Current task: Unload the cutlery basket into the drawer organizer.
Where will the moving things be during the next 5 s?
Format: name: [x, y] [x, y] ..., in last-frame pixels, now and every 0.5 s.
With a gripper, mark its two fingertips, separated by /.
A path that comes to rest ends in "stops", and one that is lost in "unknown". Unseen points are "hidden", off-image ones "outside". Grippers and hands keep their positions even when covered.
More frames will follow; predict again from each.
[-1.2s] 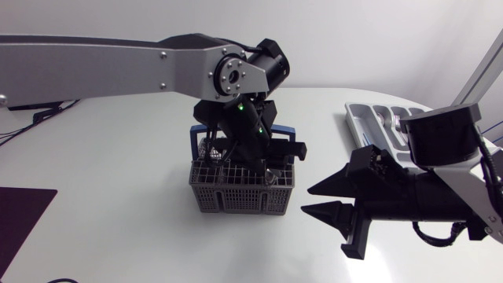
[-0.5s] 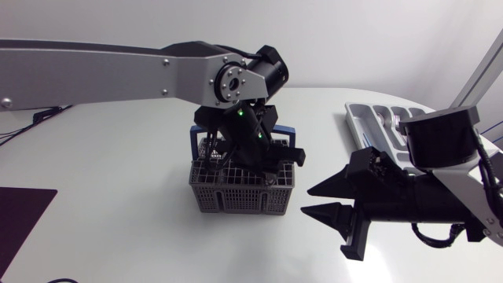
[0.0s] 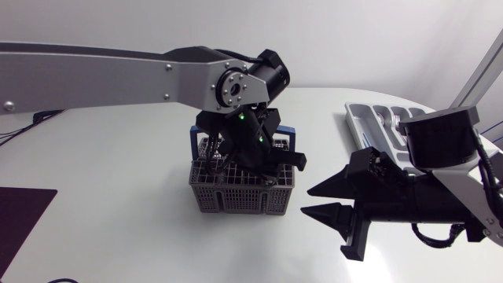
small metal spoon: [270, 186] [270, 186] [272, 184] [272, 172] [272, 159] [282, 201] [286, 206] [291, 210] [292, 210] [298, 205] [325, 186]
robot's left gripper: [269, 184]/[276, 186] [271, 184]/[275, 185] [275, 182]/[277, 182] [276, 170]/[278, 170] [275, 153]/[276, 153] [285, 203]/[287, 204] [294, 210]/[296, 211] [295, 216]/[297, 217] [280, 200]/[310, 217] [255, 161]/[297, 166] [219, 159]/[259, 164]
robot's right gripper: [300, 213]/[307, 195] [300, 216]/[307, 197] [299, 216]/[306, 198] [299, 216]/[306, 198] [300, 216]/[307, 197] [299, 222]/[304, 199] [287, 233]/[289, 213] [284, 222]/[286, 210] [284, 217]/[285, 216] [290, 214]/[290, 214] [322, 191]/[322, 191]

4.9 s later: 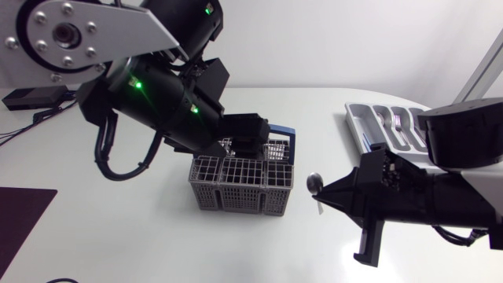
small metal spoon: [317, 191] [365, 172] [405, 163] [436, 156] [441, 163] [438, 174] [439, 182] [440, 182] [440, 182] hidden [440, 182]
robot's left gripper: [223, 160]/[264, 165] [202, 161]/[243, 165] [186, 162]/[226, 164] [171, 166]/[211, 167] [161, 166]/[201, 166] [151, 173]/[191, 172] [141, 179]/[181, 180] [122, 184]/[164, 186] [103, 190]/[145, 195] [88, 193]/[131, 202] [77, 187]/[121, 195]
robot's right gripper: [313, 198]/[314, 197] [362, 175]/[362, 175] [397, 178]/[397, 178] [432, 162]/[432, 162] [440, 168]/[440, 168] [437, 180]/[440, 172] [424, 173]/[430, 159] [393, 170]/[412, 141] [384, 152]/[418, 127] [391, 143]/[438, 120] [399, 150]/[453, 134]

